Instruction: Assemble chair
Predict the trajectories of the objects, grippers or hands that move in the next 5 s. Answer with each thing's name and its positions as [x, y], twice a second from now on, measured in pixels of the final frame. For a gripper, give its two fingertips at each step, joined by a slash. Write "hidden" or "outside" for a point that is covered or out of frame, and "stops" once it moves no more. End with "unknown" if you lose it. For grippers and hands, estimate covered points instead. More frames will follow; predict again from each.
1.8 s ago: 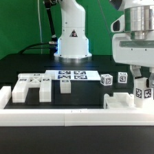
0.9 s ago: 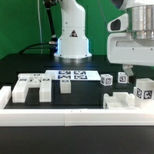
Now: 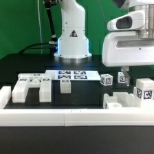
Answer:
white chair leg: [145, 94] [145, 94] [145, 94] [145, 94] [144, 94] [144, 94] [144, 93] [144, 93] [144, 93] [144, 93] [141, 93]
gripper: [134, 85]/outside [133, 86]/outside [139, 86]/[152, 85] [139, 85]/[153, 85] [140, 86]/[153, 87] [141, 85]/[152, 87] [137, 83]/outside [133, 83]/outside [133, 85]/outside [133, 85]/outside [139, 85]/[150, 84]

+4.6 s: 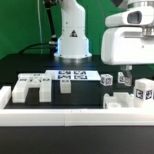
white chair leg: [144, 93] [141, 93] [138, 93] [132, 93] [129, 93] stops
white chair seat: [126, 103] [124, 103] [122, 103] [117, 102] [115, 102] stops
gripper: [133, 85]/outside [139, 85]/[150, 84] [138, 84]/[152, 85] [129, 84]/[142, 85] [121, 82]/[143, 85] [117, 63]/[148, 65] [118, 63]/[149, 65] [89, 60]/[117, 60] [74, 63]/[101, 64] [58, 65]/[84, 66] [56, 66]/[81, 67]

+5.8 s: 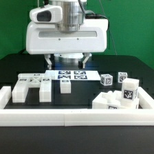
gripper: [54, 69]/[78, 68] [53, 73]/[76, 73] [52, 75]/[76, 76] [53, 76]/[76, 76] [54, 74]/[77, 75] [55, 76]/[78, 76] [55, 77]/[77, 77] [58, 81]/[80, 80] [57, 84]/[79, 83] [57, 84]/[79, 84] [55, 85]/[77, 85]

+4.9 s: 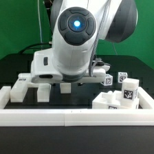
white chair leg: [65, 86] [65, 86] [65, 86] [67, 81] [69, 73] [70, 70] [73, 59] [72, 64] [77, 63] [84, 64] [92, 66]
gripper: [56, 85]/[77, 84] [54, 87]/[76, 86] [60, 87]/[70, 87] [61, 84]/[71, 84] [65, 70]/[75, 70] [64, 72]/[74, 72] [67, 58]/[79, 58] [67, 58]/[78, 59] [74, 56]/[85, 56] [81, 58]/[93, 58] [91, 59]/[103, 59]

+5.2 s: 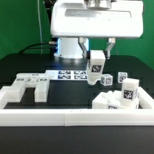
white chair leg: [96, 67] [97, 69] [96, 71] [98, 74] [100, 77] [102, 79] [104, 84] [104, 86] [103, 88] stops
gripper: [90, 59]/[102, 59] [91, 60]/[104, 60] [88, 63]/[101, 63] [94, 67]/[107, 67] [92, 66]/[104, 67] [97, 69]/[109, 69] [99, 75]/[111, 75] [98, 78]/[111, 78] [98, 79]/[110, 80] [94, 80]/[114, 81] [89, 79]/[116, 80]

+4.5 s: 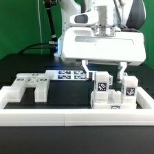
white chair leg: [129, 90] [131, 90] [131, 90] [131, 90] [131, 90] [130, 90] [132, 91] [138, 92] [141, 93] stops
white chair seat: [113, 101] [113, 102] [113, 102] [113, 102] [113, 102] [113, 102] [115, 102] [121, 102] [124, 103] stops
white chair leg: [102, 88] [103, 88] [103, 88] [103, 88] [103, 88] [102, 88] [103, 88] [107, 88] [109, 89] stops
gripper: [94, 80]/[114, 81] [89, 79]/[116, 80] [86, 71]/[114, 72] [93, 78]/[120, 76] [91, 79]/[119, 76] [88, 79]/[115, 77] [96, 80]/[108, 79] [100, 80]/[112, 80] [102, 80]/[113, 81] [104, 80]/[113, 81] [98, 80]/[123, 81]

